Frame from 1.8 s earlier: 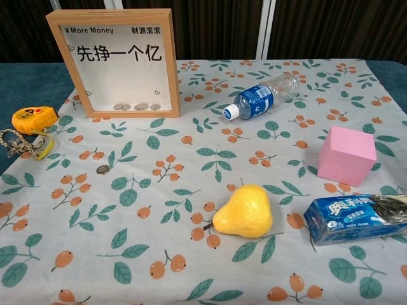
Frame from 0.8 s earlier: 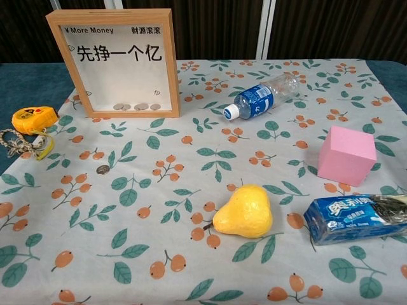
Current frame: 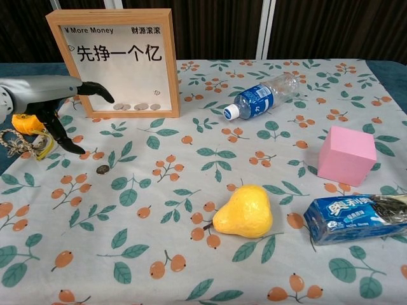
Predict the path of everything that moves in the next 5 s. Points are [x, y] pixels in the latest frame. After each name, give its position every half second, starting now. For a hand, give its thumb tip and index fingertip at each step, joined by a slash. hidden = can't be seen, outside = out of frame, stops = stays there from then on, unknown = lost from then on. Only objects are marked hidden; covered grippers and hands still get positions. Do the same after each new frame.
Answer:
small metal coin: [103, 170] [103, 170] [103, 170] [103, 170] [103, 170] [103, 170] [103, 169] [101, 168] [100, 168] [100, 166] [99, 160]
five-fingered robot hand: [83, 152]/[113, 102] [93, 162]/[121, 114] [92, 168]/[120, 123] [100, 167]/[121, 133] [101, 170]/[119, 140] [100, 171]/[118, 141] [100, 172]/[118, 142] [101, 173]/[118, 145] [102, 174]/[115, 152] [103, 171]/[107, 160] [102, 163]/[101, 158]

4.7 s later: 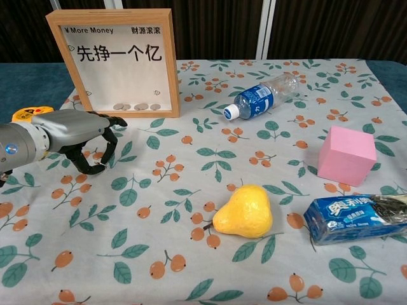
small metal coin: [100, 165] [99, 157] [85, 105] [74, 20] hidden hidden hidden hidden [108, 1] [109, 3] [110, 5]
five-fingered robot hand: [103, 168]/[103, 163] [102, 159]/[100, 155] [90, 109]/[88, 104] [76, 20]/[76, 13] outside outside outside outside [104, 1]/[113, 0] [106, 3]/[116, 3] [108, 6]/[117, 5]

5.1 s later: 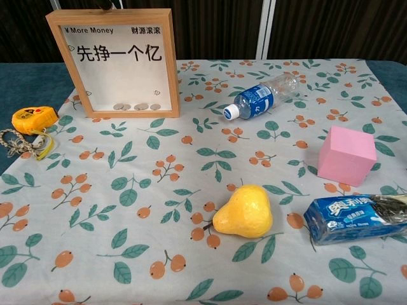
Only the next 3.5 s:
small metal coin: [111, 6] [112, 7] [109, 8] [109, 10] [126, 82] [131, 105] stops

